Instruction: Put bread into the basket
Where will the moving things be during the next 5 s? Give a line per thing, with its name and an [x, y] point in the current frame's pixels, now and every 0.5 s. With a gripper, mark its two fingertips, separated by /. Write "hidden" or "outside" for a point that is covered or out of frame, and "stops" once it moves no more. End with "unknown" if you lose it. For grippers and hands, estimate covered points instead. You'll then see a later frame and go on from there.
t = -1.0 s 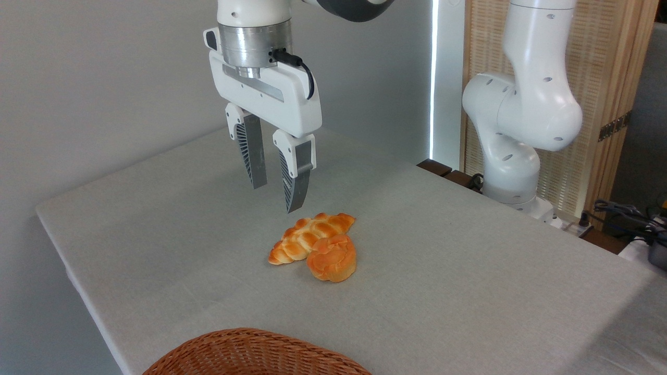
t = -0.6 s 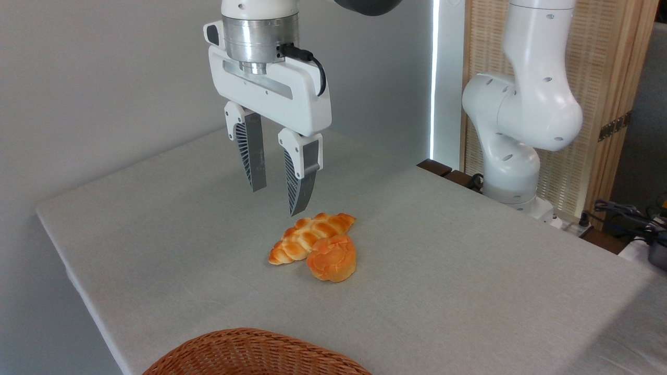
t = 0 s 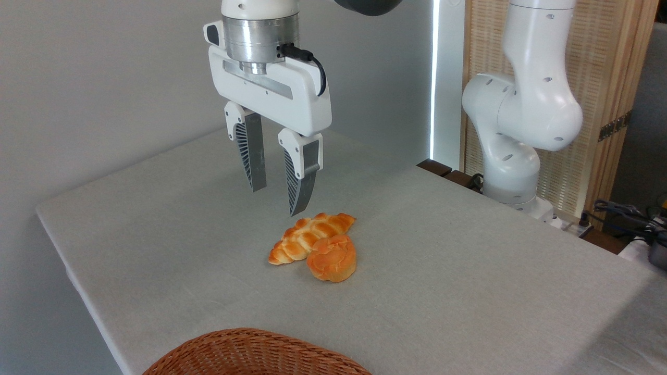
round orange bread roll: [331, 258] [331, 258] [331, 258] [331, 258] [331, 258] [331, 258] [331, 258] [332, 258] [332, 258] [313, 257] [246, 283]
white gripper with grey fingers: [260, 190]/[298, 214] [260, 190]/[298, 214] [260, 190]/[298, 214] [263, 192]/[301, 216] [285, 206]/[319, 231] [309, 232]/[338, 258] [318, 246]/[347, 271] [320, 249]/[345, 271] [323, 252]/[343, 269] [302, 249]/[323, 266] [235, 272]/[259, 292]

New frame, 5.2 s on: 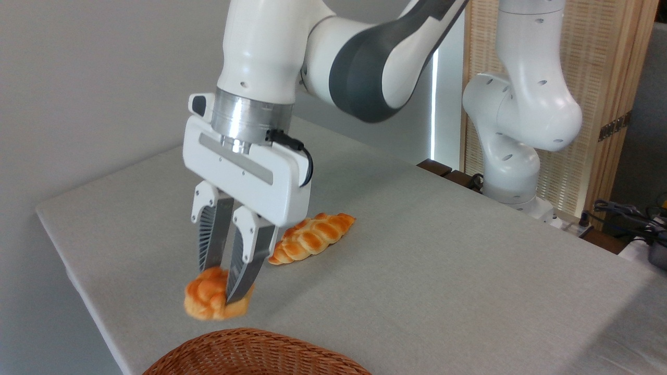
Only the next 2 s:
round orange bread roll: [219, 294] [203, 339] [217, 372] stops
white gripper with grey fingers: [208, 281]/[233, 303] [188, 314]/[218, 342] [182, 298]/[224, 334] [204, 227]/[240, 258] [256, 196]/[291, 218]

